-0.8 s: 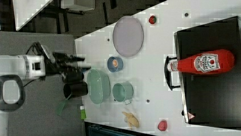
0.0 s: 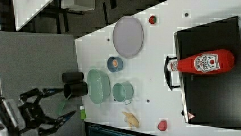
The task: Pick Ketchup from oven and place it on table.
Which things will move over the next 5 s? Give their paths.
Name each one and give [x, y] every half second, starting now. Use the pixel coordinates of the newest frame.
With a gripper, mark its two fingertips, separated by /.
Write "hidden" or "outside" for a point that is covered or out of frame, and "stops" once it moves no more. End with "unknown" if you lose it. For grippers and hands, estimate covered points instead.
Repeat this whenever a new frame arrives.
red plush ketchup bottle: [203, 62] [203, 62] [203, 62] [203, 63] [201, 63] [200, 64] [180, 64] [155, 66] [137, 70] [119, 74] [119, 77]
robot gripper: [64, 90]/[76, 111] [116, 78]/[125, 102] [168, 67]/[173, 94] [193, 60]/[195, 87] [198, 57]/[199, 82] [204, 55]/[204, 77] [186, 53]/[187, 77] [161, 55]/[163, 78] [141, 60]/[146, 78] [122, 66]/[128, 79] [120, 69]/[128, 80]

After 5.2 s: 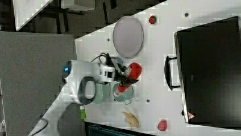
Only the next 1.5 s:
red plush ketchup bottle: [129, 78] [139, 80] [145, 82] [145, 82]
robot gripper: [130, 69]/[139, 80] [134, 70]/[142, 82] [117, 66]/[125, 79] [68, 53]/[78, 69]

